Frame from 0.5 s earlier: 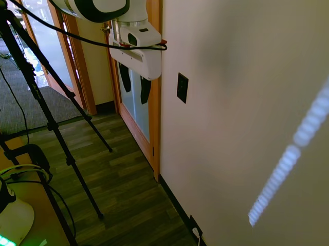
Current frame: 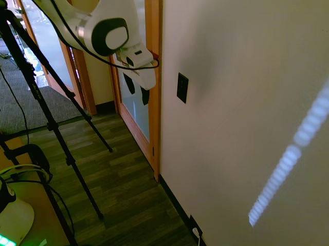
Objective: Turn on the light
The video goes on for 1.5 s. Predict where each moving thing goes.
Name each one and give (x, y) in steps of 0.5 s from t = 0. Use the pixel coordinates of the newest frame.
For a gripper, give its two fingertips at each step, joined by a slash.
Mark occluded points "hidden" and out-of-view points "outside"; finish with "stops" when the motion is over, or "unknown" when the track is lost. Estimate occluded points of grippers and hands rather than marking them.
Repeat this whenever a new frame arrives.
robot gripper: (133, 94)/(145, 105) (157, 90)/(167, 101) (171, 89)/(181, 99) (176, 91)/(183, 97)

